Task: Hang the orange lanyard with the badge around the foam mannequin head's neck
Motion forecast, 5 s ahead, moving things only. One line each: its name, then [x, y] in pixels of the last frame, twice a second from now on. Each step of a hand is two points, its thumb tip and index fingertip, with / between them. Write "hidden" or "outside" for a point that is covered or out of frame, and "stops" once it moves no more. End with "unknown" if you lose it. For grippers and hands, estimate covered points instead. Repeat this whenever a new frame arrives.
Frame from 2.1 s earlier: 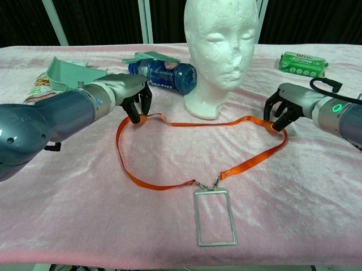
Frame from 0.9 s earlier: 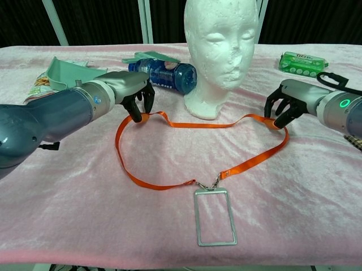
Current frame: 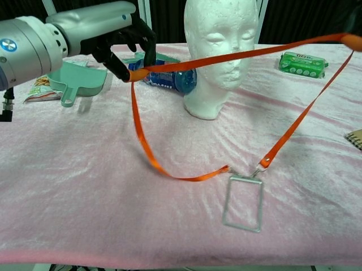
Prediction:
orange lanyard with badge holder: [233, 120] [249, 71] [230, 60] [219, 54] [206, 56] [203, 73] [204, 91] stops
left robot hand: [148, 71]/[149, 67] [160, 11]/[160, 4] outside outside outside [138, 23]/[136, 2] [134, 38]/[131, 3] [102, 12]/[104, 1] outside outside outside
right robot hand: [342, 38]/[348, 32] outside outside outside outside outside [257, 20]/[252, 0] outside outside [352, 113]/[347, 100] [307, 126]/[289, 115]

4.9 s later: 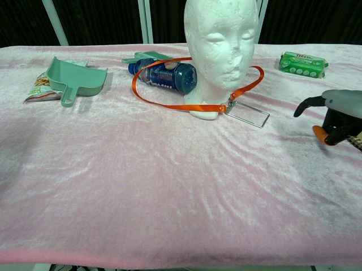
orange lanyard with badge holder: [204, 93] [204, 93] [204, 93] [204, 93] [204, 94] [209, 100] stops
right robot hand: [314, 127]/[295, 116] [278, 122]/[264, 113] [274, 126]/[261, 124] [269, 127]/[258, 125] [267, 127]/[256, 127] [268, 130]/[265, 140] [273, 134]/[270, 147] [273, 134]/[267, 146] [269, 132]/[262, 144] [273, 134]/[267, 147] [272, 127]/[263, 138]

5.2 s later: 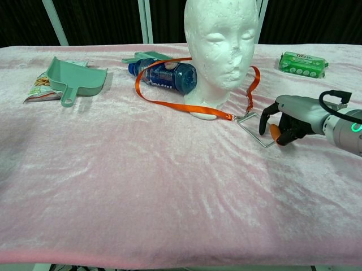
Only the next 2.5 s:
orange lanyard with badge holder: [209, 100] [209, 100] [209, 101] [210, 103] [216, 109] [222, 114]
right robot hand: [272, 125]/[261, 134] [276, 134]/[266, 142] [274, 139]/[263, 147] [277, 144]/[266, 154] [287, 154]/[277, 165] [295, 164]/[286, 177]

